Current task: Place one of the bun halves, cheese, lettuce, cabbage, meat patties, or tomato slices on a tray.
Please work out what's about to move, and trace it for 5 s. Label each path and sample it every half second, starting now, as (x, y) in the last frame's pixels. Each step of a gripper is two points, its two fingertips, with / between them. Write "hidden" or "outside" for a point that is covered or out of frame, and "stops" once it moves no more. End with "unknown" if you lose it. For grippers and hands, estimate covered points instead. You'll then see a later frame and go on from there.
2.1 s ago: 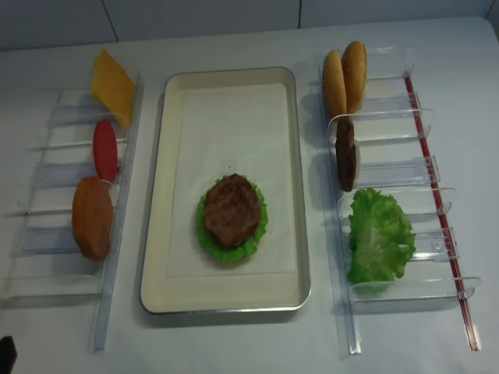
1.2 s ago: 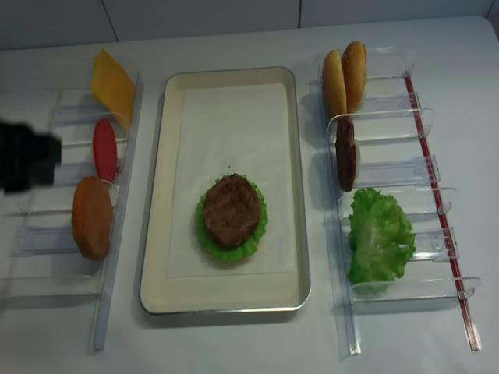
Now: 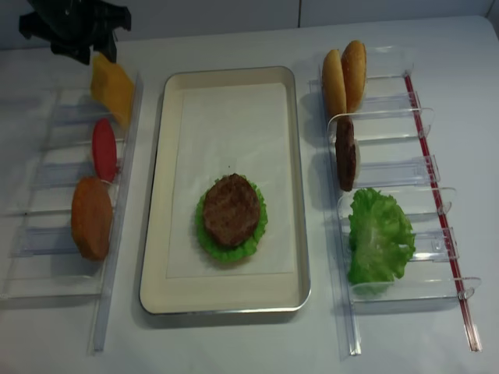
orange cheese slice: (115, 89) (115, 89) (115, 89) (116, 90) (115, 88) (112, 75) (130, 70) (172, 108) (202, 149) (216, 170) (231, 191)
robot's left gripper: (60, 55)/(85, 52) (58, 50)/(84, 48) (61, 59)/(86, 57) (67, 74)/(88, 72) (77, 74)/(77, 74) (69, 60)/(69, 60) (102, 42)/(102, 42) (143, 94)/(143, 94) (227, 161)/(227, 161) (235, 167)/(235, 167) (226, 174)/(226, 174)

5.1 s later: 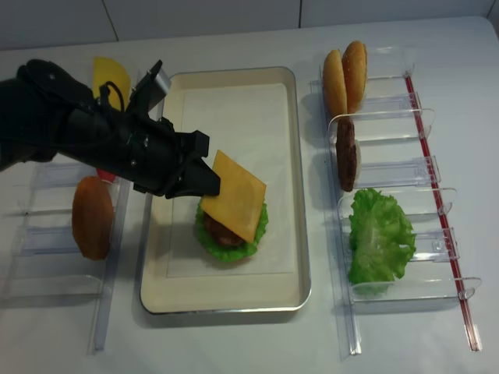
orange cheese slice: (234, 196) (233, 202) (231, 206) stops
robot's left gripper: (222, 176)/(222, 176) (217, 180)/(217, 180) (217, 189)/(217, 189) (215, 190)/(219, 188) (210, 196)/(225, 189) (195, 191)/(212, 185) (163, 159)/(181, 156) (67, 122)/(90, 124) (20, 202)/(47, 203) outside/(8, 283) (4, 343)/(30, 347)

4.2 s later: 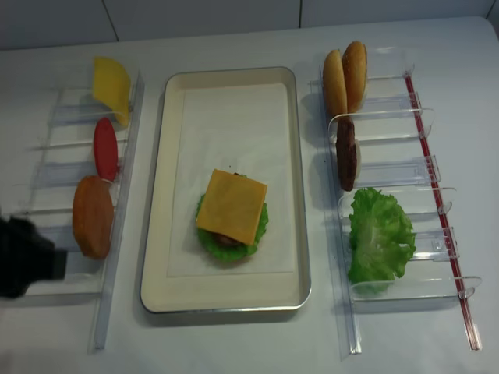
robot's left gripper: outside/(25, 245) outside/(10, 315) (9, 328)/(35, 334) (7, 334)/(31, 341) (3, 333)/(27, 339) outside/(14, 331) stops

